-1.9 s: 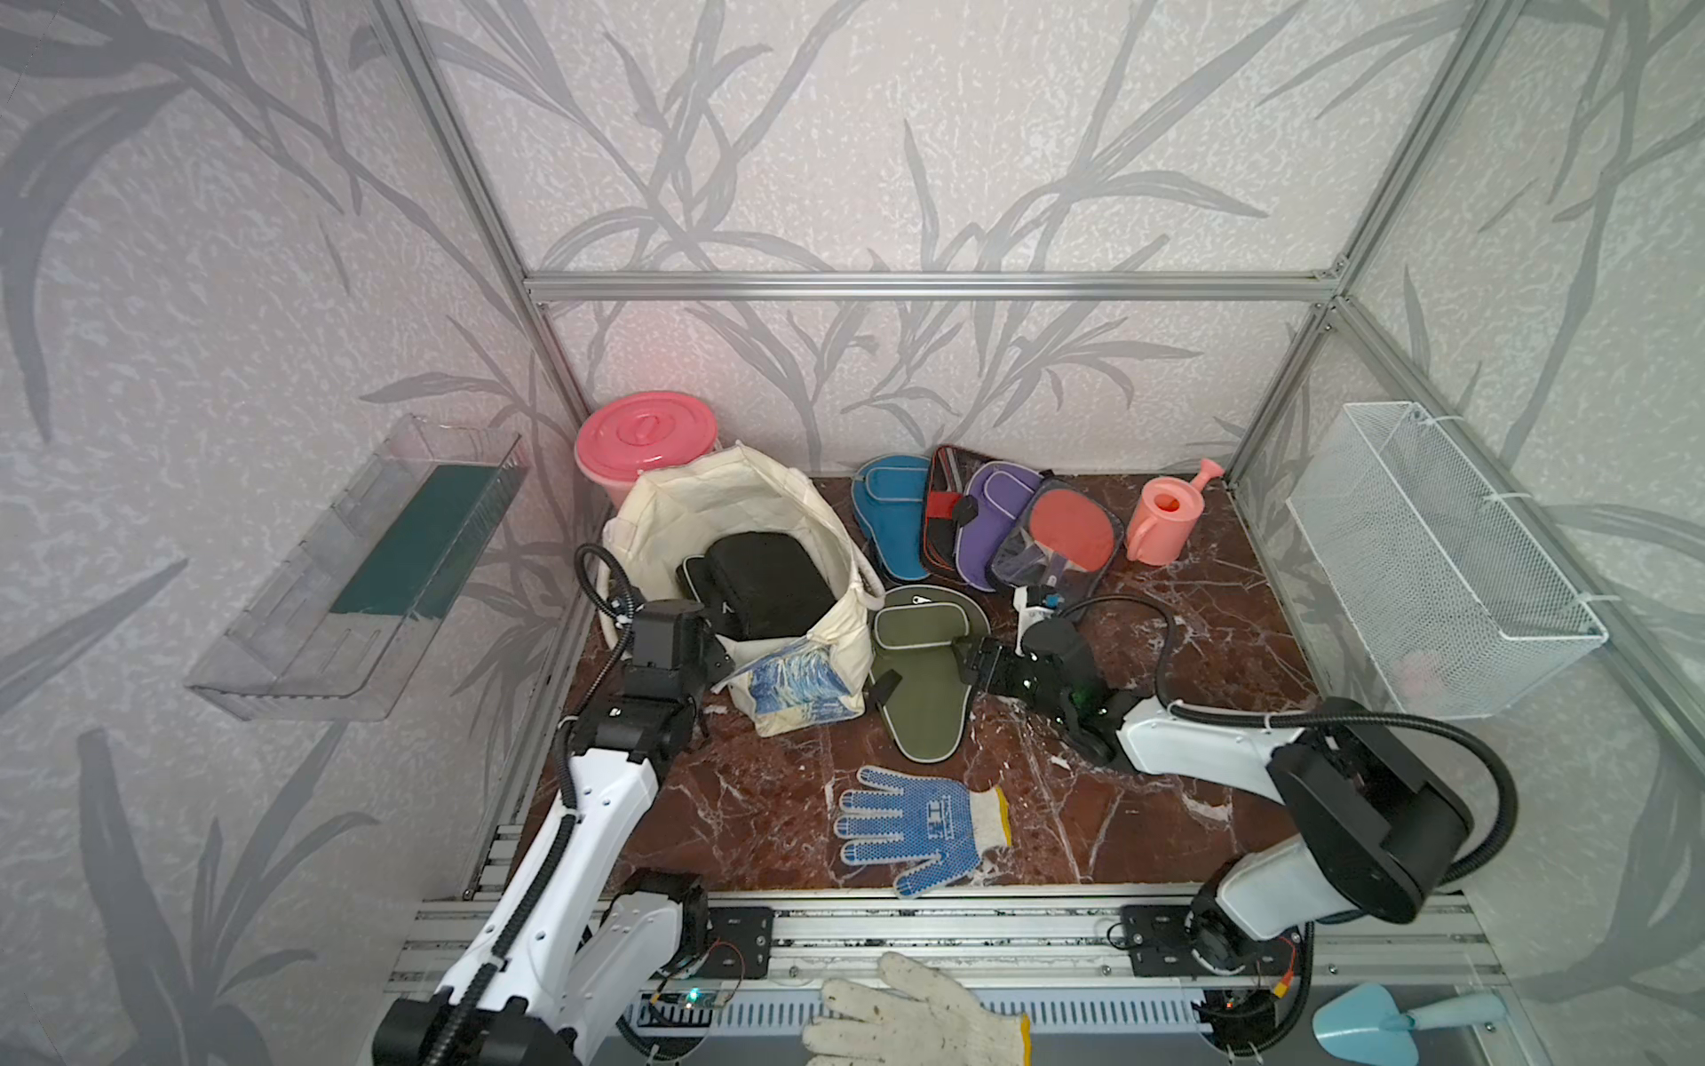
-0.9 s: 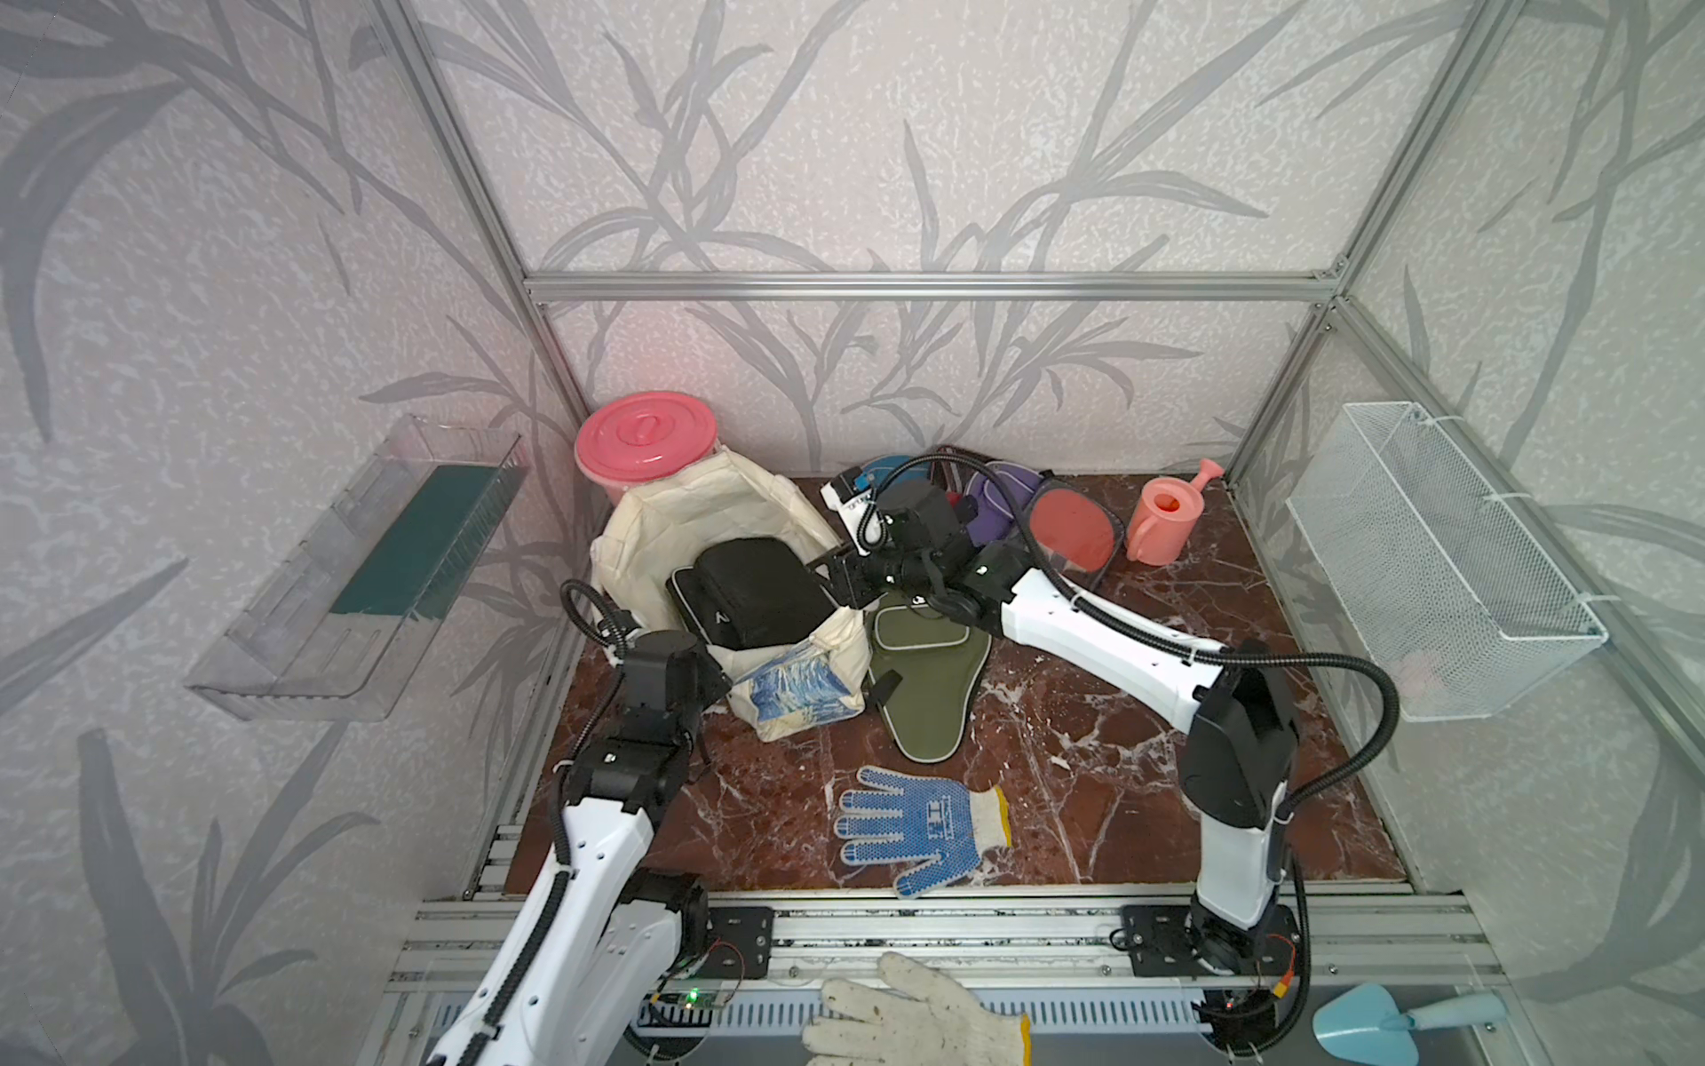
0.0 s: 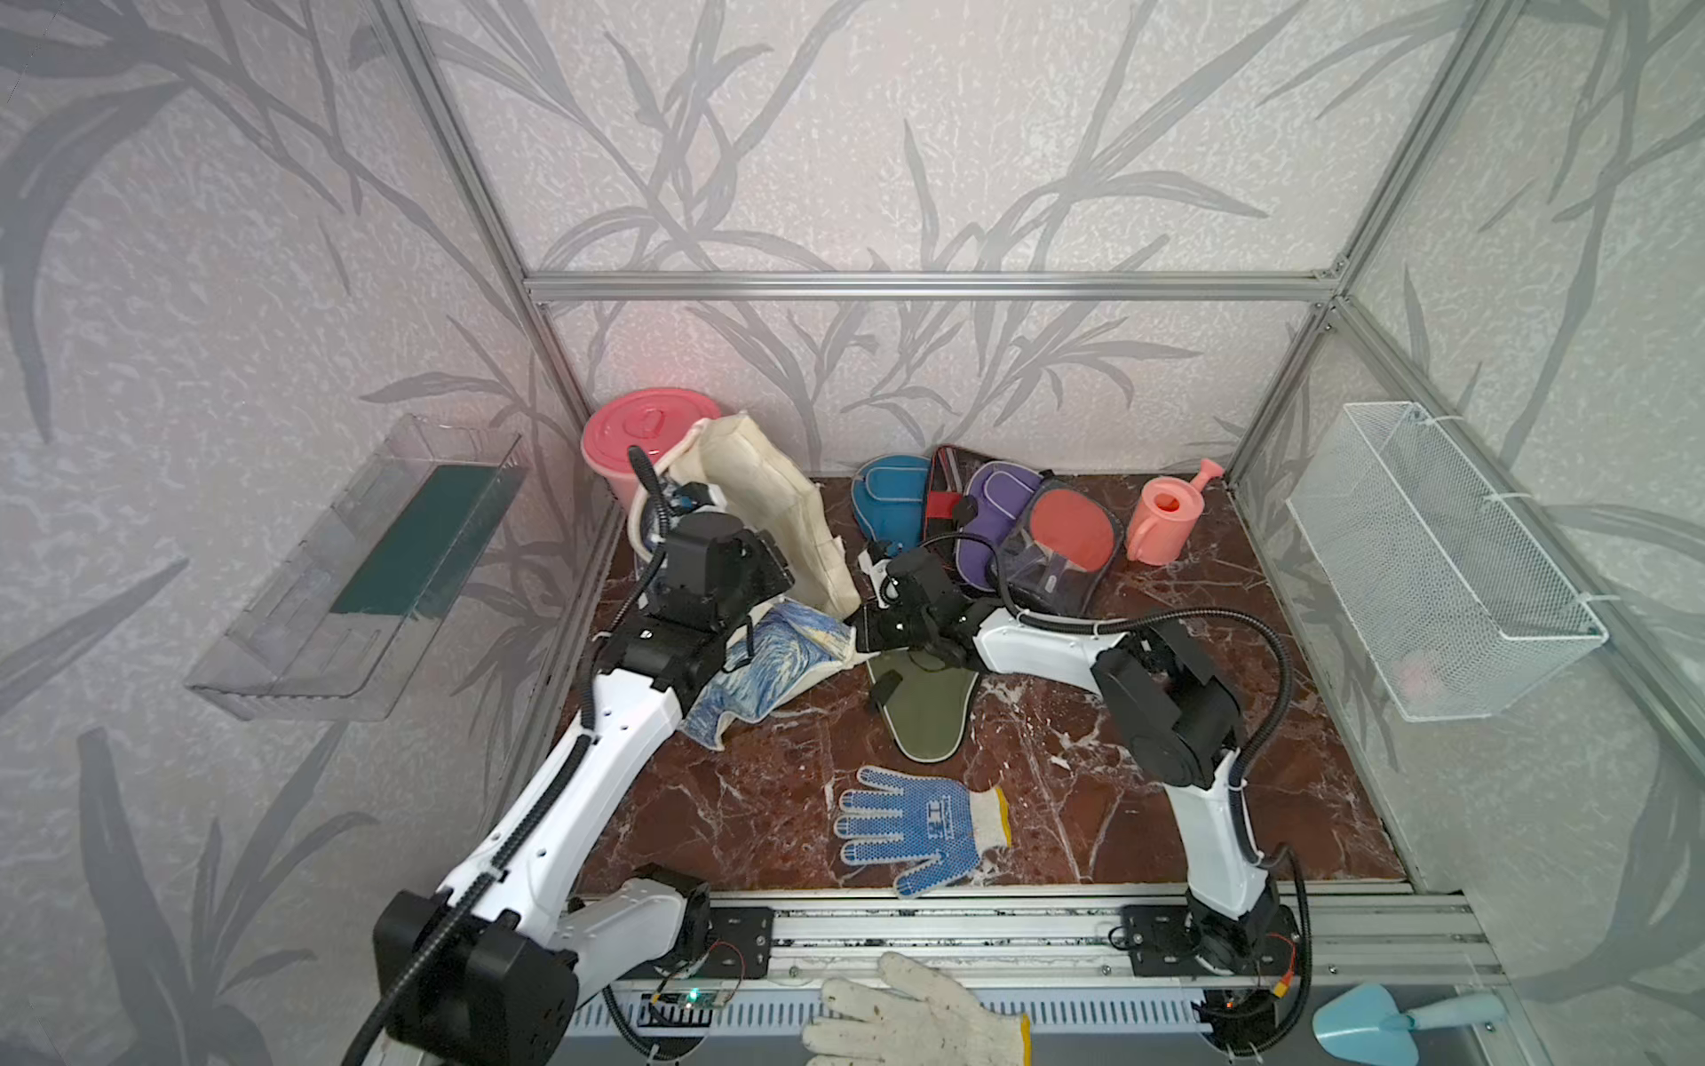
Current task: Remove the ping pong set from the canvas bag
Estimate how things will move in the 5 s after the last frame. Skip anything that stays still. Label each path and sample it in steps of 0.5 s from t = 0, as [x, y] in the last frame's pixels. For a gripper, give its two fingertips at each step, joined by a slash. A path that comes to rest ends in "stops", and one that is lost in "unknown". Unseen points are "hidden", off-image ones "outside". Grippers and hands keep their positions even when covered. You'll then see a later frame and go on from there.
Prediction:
cream canvas bag with blue print: [749, 576] [762, 597] [755, 610] [749, 624] [746, 629] [745, 628] [742, 625] [739, 622] [740, 619] [735, 612] [733, 605]
Deerway ping pong set with orange balls: hidden [789, 602] [780, 610] [771, 618] [767, 621] [764, 621] [760, 621] [755, 621] [783, 607] [831, 587] [884, 569]
robot's left gripper: [778, 542]/[778, 542] [783, 590]/[783, 590] [730, 653]/[730, 653] [723, 667]/[723, 667] [722, 668]/[722, 668] [723, 668]/[723, 668] [724, 666]/[724, 666] [722, 663]/[722, 663] [723, 646]/[723, 646] [719, 634]/[719, 634] [715, 629]/[715, 629]
robot's right gripper: [843, 627]/[846, 627] [859, 640]/[862, 639] [850, 644]/[893, 634] [779, 602]/[821, 580] [753, 639]/[796, 624] [721, 634]/[762, 621] [725, 635]/[729, 634] [751, 632]/[759, 632] [802, 605]/[811, 605] [856, 580]/[864, 581] [913, 561]/[921, 564]

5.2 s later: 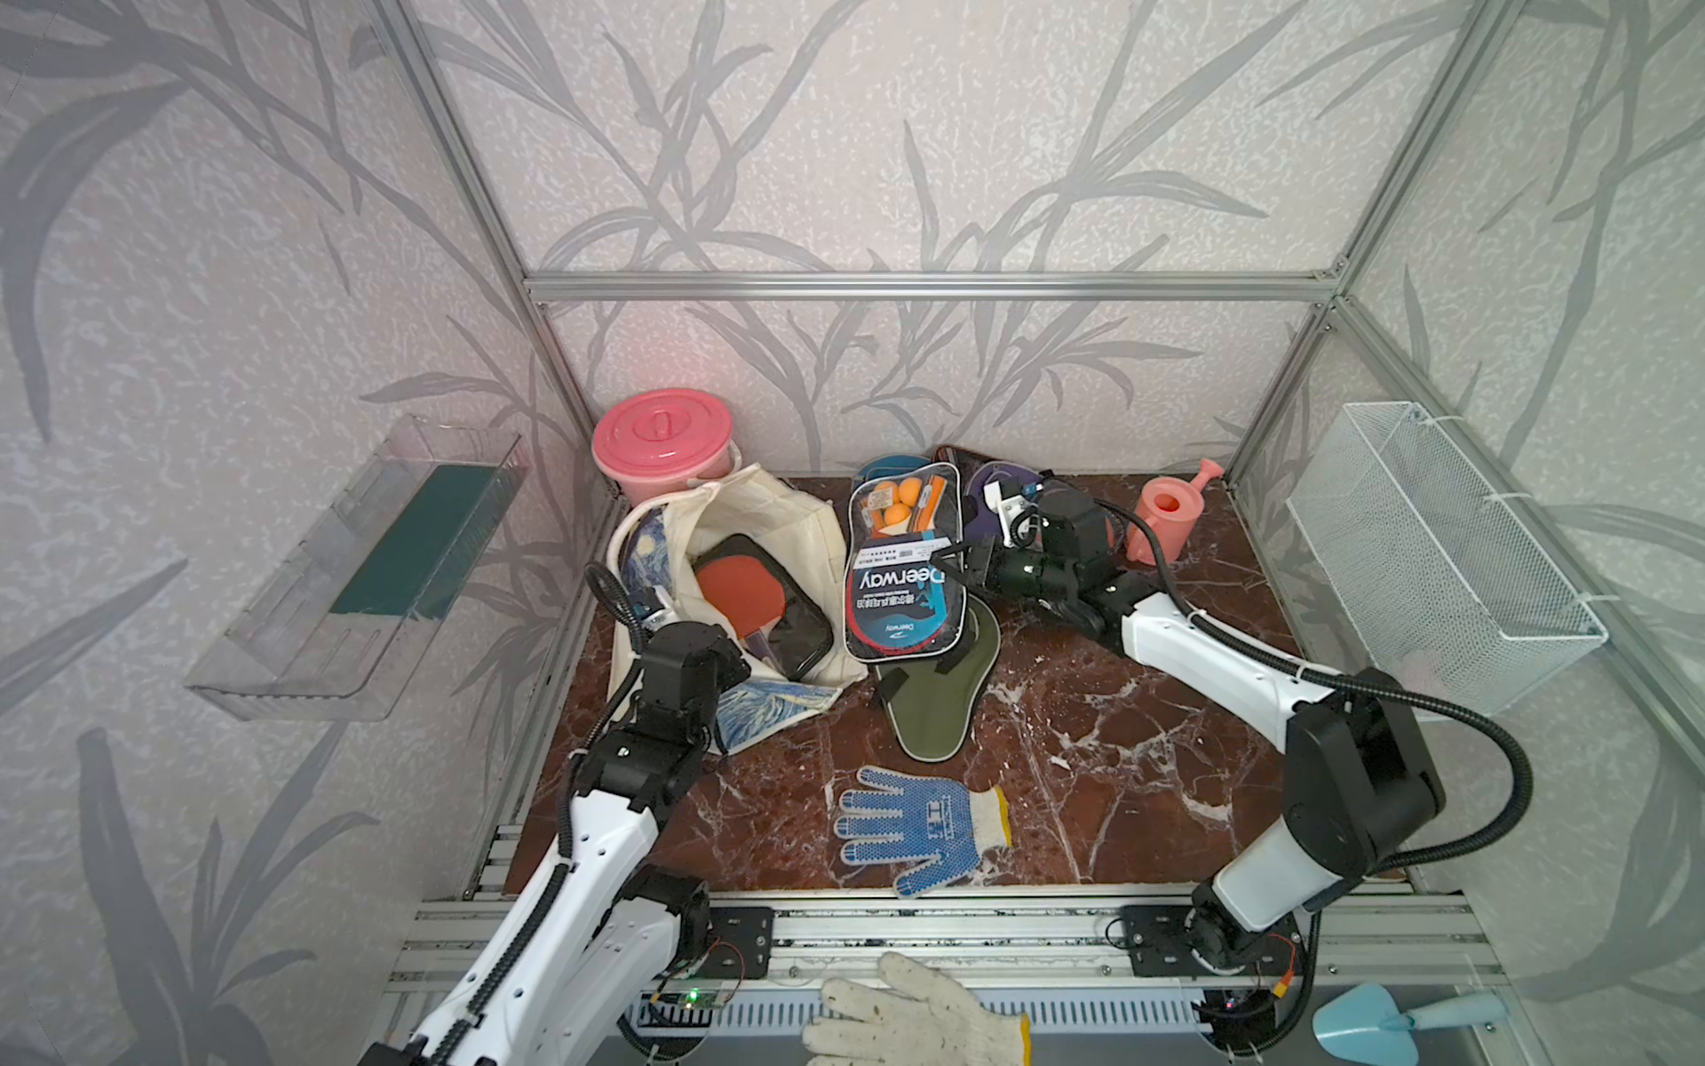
Deerway ping pong set with orange balls: [906, 562] [952, 573] [989, 598] [998, 633] [990, 647] [982, 657] stops
robot's right gripper: [931, 558]/[938, 561] [984, 567]/[990, 572] [1024, 596]/[1029, 602] [1027, 625]/[1032, 632] [1019, 646]/[1024, 653] [1012, 648]/[1018, 656] [1015, 654]/[1045, 680] [980, 614]/[1028, 617] [840, 614]/[884, 595] [784, 645]/[827, 629] [772, 646]/[814, 634]

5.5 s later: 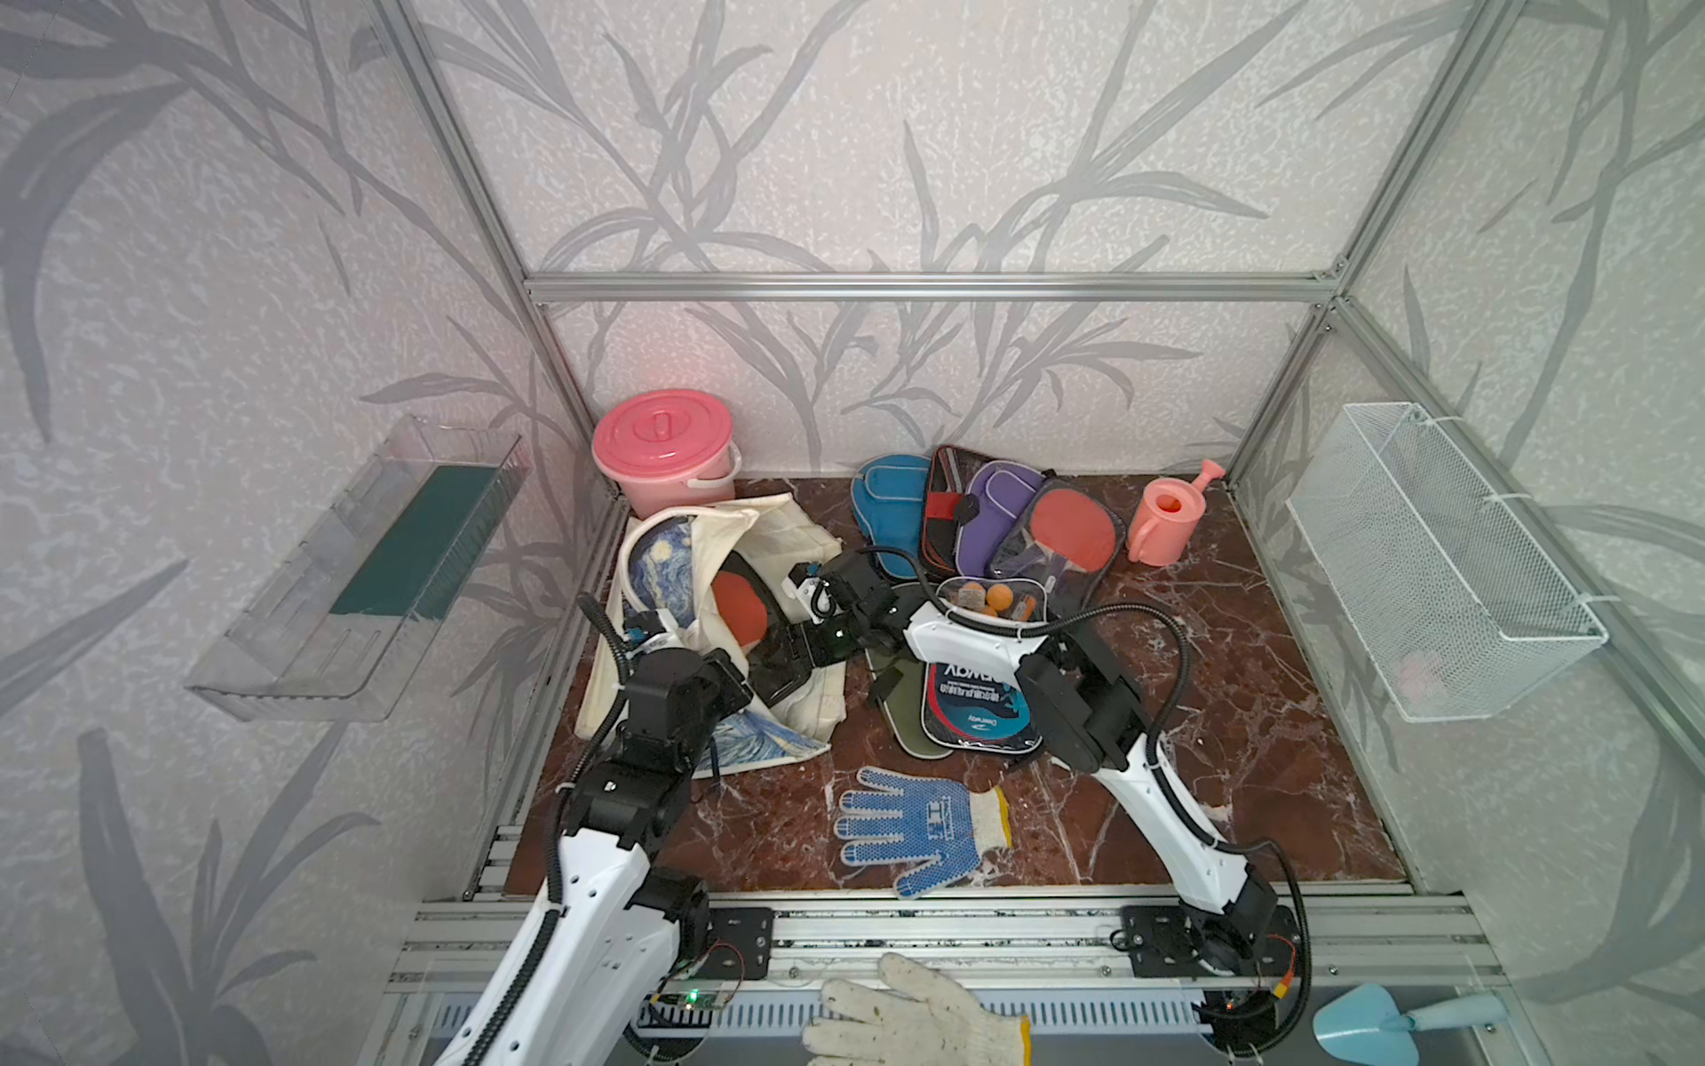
cream canvas bag with blue print: [714, 634] [709, 633] [704, 632] [697, 632] [679, 632] [671, 630] [671, 626] [671, 626] [671, 626] [674, 624] [693, 616]
red paddles in clear black case: [754, 626] [766, 624] [779, 622] [797, 612] [839, 569] [930, 547] [1031, 570] [1068, 640] [1066, 666] [1074, 677] [1074, 682]
robot's left gripper: [730, 651]/[730, 651] [730, 651]/[730, 651] [722, 651]/[722, 651] [708, 650]/[708, 650] [694, 650]/[694, 650] [696, 648]/[696, 647] [707, 643]/[707, 643] [713, 638]/[713, 638] [716, 636]/[716, 636] [721, 634]/[721, 634] [726, 614]/[726, 614]
robot's right gripper: [762, 663]/[795, 655] [776, 662]/[779, 662] [806, 647]/[808, 647] [841, 629]/[844, 630] [879, 594]/[882, 594] [966, 582]/[969, 583] [1062, 620]/[1064, 621] [1097, 686]/[1099, 688] [1104, 723]/[1107, 725] [1109, 740]/[1113, 743] [1105, 737]/[1135, 759]

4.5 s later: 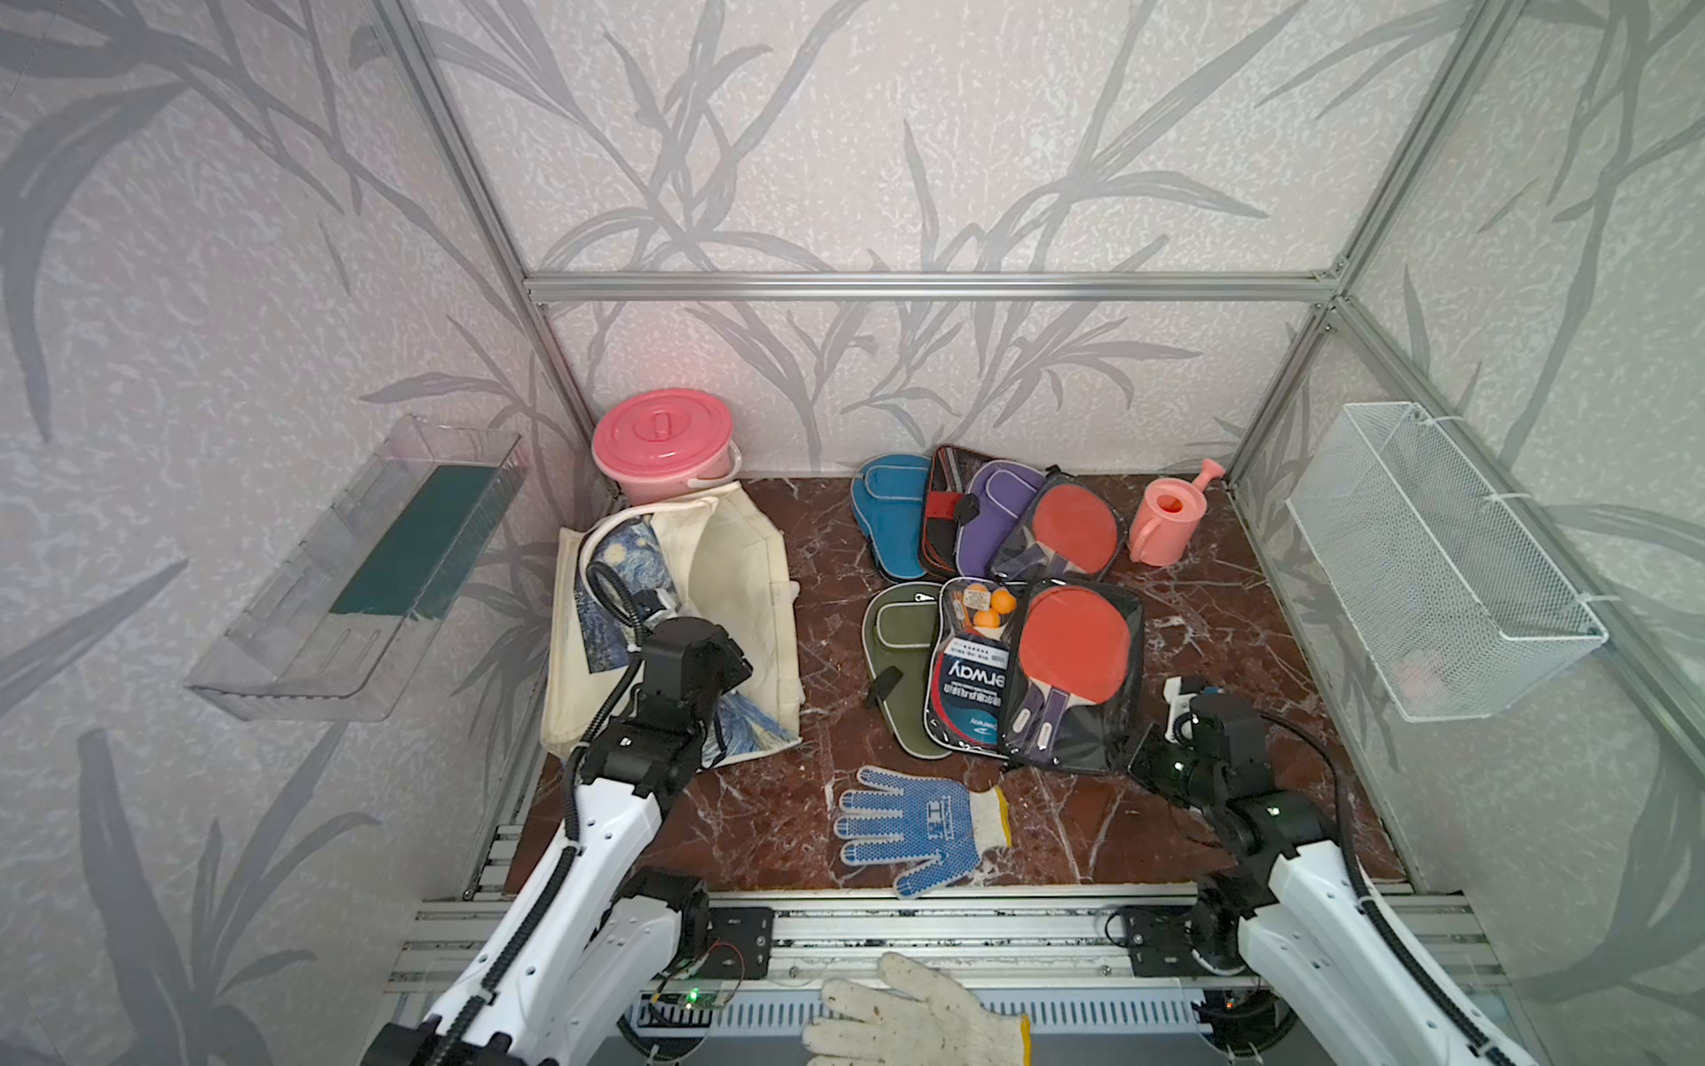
cream canvas bag with blue print: [674, 624] [693, 616] [695, 616] [703, 614] [706, 613] [706, 613] [730, 597] [727, 613] [730, 595] [732, 578] [744, 565]
robot's left gripper: [721, 634]/[721, 634] [726, 614]/[726, 614] [726, 611]/[726, 611] [721, 606]/[721, 606] [723, 605]/[723, 605] [718, 606]/[718, 606] [699, 614]/[699, 614] [698, 612]/[698, 612] [705, 582]/[705, 582] [677, 564]/[712, 534] [609, 635]/[669, 584]
robot's right gripper: [1109, 740]/[1113, 743] [1105, 737]/[1135, 759] [1089, 675]/[1140, 704] [942, 614]/[989, 622] [831, 612]/[871, 620] [817, 620]/[819, 621] [850, 560]/[852, 560] [857, 554]/[859, 554] [853, 549]/[855, 549] [841, 536]/[843, 535] [844, 532]/[846, 532]

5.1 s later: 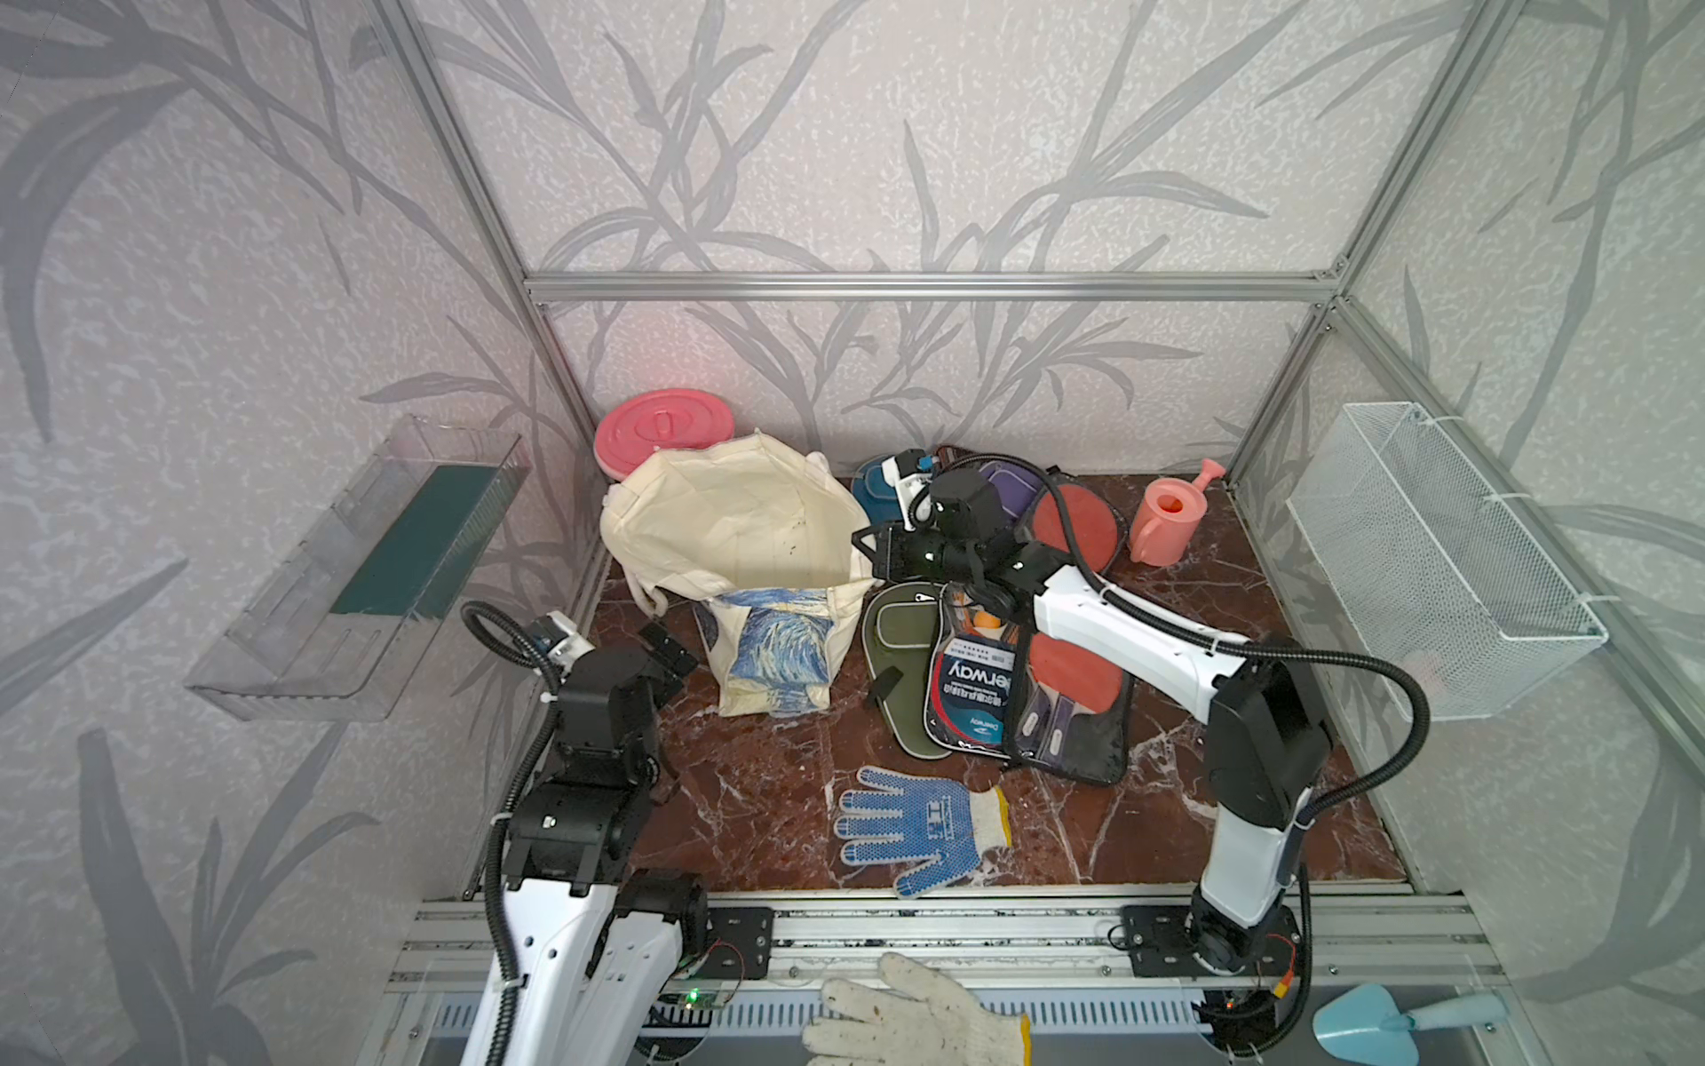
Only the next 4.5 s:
cream canvas bag with blue print: [746, 562] [772, 564] stops
robot's left gripper: [603, 669]/[664, 615] [610, 726]/[671, 673] [611, 719]/[669, 667] [599, 673]/[658, 629] [606, 657]/[665, 620] [647, 629]/[711, 608] [653, 624]/[718, 607] [663, 626]/[727, 612] stops
robot's right gripper: [854, 537]/[856, 536] [880, 529]/[882, 529] [867, 514]/[920, 508] [988, 504]/[1041, 503] [1073, 560]/[1132, 565] [1097, 619]/[1164, 623] [1106, 634]/[1174, 633] [1095, 631]/[1161, 625] [1091, 617]/[1154, 609] [1086, 621]/[1148, 612]

